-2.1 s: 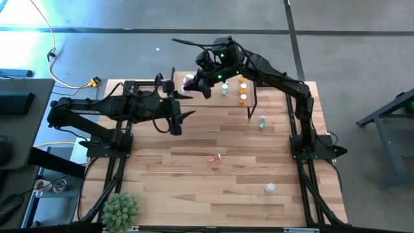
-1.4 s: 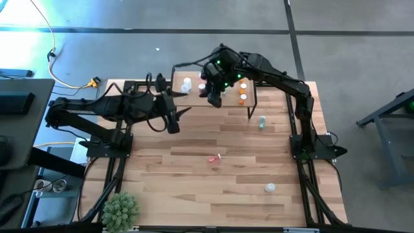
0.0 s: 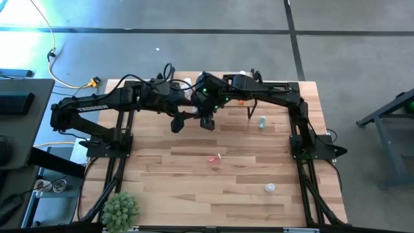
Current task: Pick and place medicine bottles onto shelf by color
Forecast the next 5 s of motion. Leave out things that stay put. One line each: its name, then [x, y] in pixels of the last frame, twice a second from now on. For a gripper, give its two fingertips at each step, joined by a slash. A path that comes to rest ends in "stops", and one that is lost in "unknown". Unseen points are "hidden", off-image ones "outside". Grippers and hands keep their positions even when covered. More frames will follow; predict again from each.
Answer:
pink medicine bottle with white cap: [195, 111] [195, 111] [195, 111] [193, 105] [192, 98] [194, 92] [199, 87] [201, 85] [202, 87] stops
robot's left gripper: [195, 106]/[197, 115] [196, 107]/[197, 114] [196, 109]/[197, 114] [195, 105]/[196, 110] [192, 97]/[194, 101] [193, 81]/[196, 85] [200, 83]/[202, 87] [201, 82]/[204, 86] [202, 84]/[204, 88] stops
robot's right gripper: [195, 118]/[195, 114] [194, 118]/[194, 114] [194, 118]/[194, 114] [196, 113]/[197, 104] [202, 96]/[205, 87] [218, 69]/[223, 61] [222, 65]/[226, 56] stops

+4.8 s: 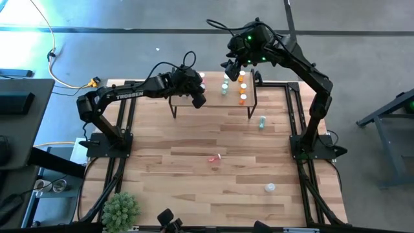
robot's left gripper: [202, 85]/[204, 89] [201, 82]/[205, 89] [194, 71]/[199, 77] [179, 61]/[185, 67] [183, 70]/[188, 75] [186, 74]/[191, 80] [185, 74]/[190, 80] [184, 75]/[189, 80] [183, 74]/[189, 79] [181, 71]/[187, 76] [181, 69]/[186, 75]

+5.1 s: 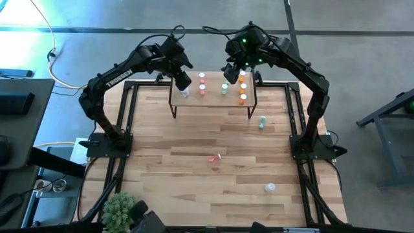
robot's left gripper: [182, 72]/[186, 77] [183, 78]/[187, 84] [182, 88]/[185, 94] [181, 94]/[183, 101] [179, 97]/[180, 105] [179, 98]/[180, 106] [178, 97]/[180, 105] [174, 87]/[177, 94] [174, 88]/[178, 94] [174, 88]/[177, 95] [175, 91]/[178, 97]
robot's right gripper: [221, 70]/[226, 62] [229, 84]/[233, 75] [232, 98]/[235, 89] [228, 108]/[234, 100] [226, 117]/[234, 109] [242, 138]/[251, 132] [258, 158]/[267, 152] [271, 180]/[277, 173] [275, 194]/[279, 185] [276, 191]/[278, 183] [274, 193]/[275, 184]

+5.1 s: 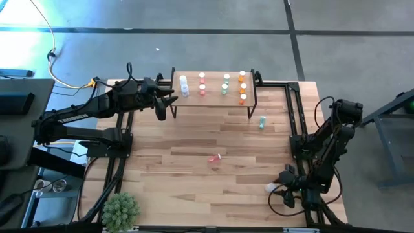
white medicine bottle: [270, 188] [270, 188] [270, 188] [267, 188] [252, 180] [231, 163] [220, 146] [209, 128] [208, 123] [208, 118] [208, 117]
robot's left gripper: [175, 91]/[178, 97] [175, 91]/[178, 96] [175, 91]/[178, 96] [175, 91]/[178, 96] [176, 95]/[179, 101] [174, 99]/[177, 107] [175, 106]/[177, 116] [182, 112]/[182, 123] [194, 118]/[193, 129] [205, 118]/[205, 129] [207, 118]/[207, 127]
robot's right gripper: [273, 193]/[273, 183] [269, 191]/[270, 181] [267, 194]/[267, 184] [264, 192]/[264, 187] [248, 184]/[250, 179] [226, 169]/[229, 164] [212, 146]/[216, 142] [204, 132]/[207, 128] [202, 125]/[204, 121] stops

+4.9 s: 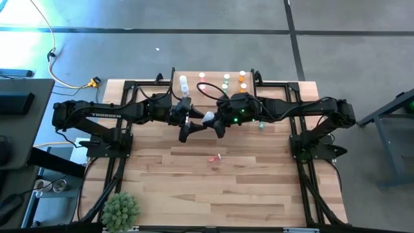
white medicine bottle: [208, 118] [208, 117] [208, 116] [207, 117] [207, 117] [207, 115] [208, 113] [208, 112] [207, 109] stops
robot's left gripper: [207, 118]/[207, 127] [208, 119]/[207, 126] [208, 119]/[208, 125] [208, 119]/[208, 126] [208, 121]/[207, 127] [208, 121]/[207, 127] [208, 118]/[208, 123] [208, 115]/[208, 121] [209, 111]/[209, 117] stops
robot's right gripper: [203, 123]/[205, 120] [202, 123]/[204, 120] [203, 123]/[205, 120] [202, 124]/[204, 120] [202, 124]/[204, 120] [201, 125]/[204, 119] [203, 119]/[207, 111] [203, 115]/[208, 107] [208, 112]/[212, 104] [217, 108]/[223, 100] [219, 89]/[222, 79]

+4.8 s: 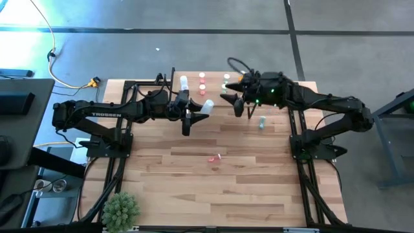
white medicine bottle: [207, 108] [207, 105] [206, 101] [206, 98] [206, 97] [206, 97] [209, 104] [209, 125] [206, 134] [202, 143] [200, 150]
robot's left gripper: [209, 109]/[209, 115] [209, 108]/[209, 114] [209, 104]/[209, 110] [208, 98]/[210, 105] [208, 98]/[209, 105] [208, 98]/[210, 105] [202, 102]/[204, 113] [194, 103]/[195, 114] [193, 126]/[192, 134] [195, 140]/[195, 146] [200, 145]/[200, 152]
robot's right gripper: [221, 96]/[226, 88] [215, 88]/[216, 78] [211, 100]/[211, 90] [206, 104]/[207, 94] [202, 102]/[203, 94] [202, 100]/[203, 95] [206, 108]/[207, 104] [206, 131]/[208, 128] [202, 151]/[203, 147] [198, 155]/[200, 151] [198, 156]/[199, 152]

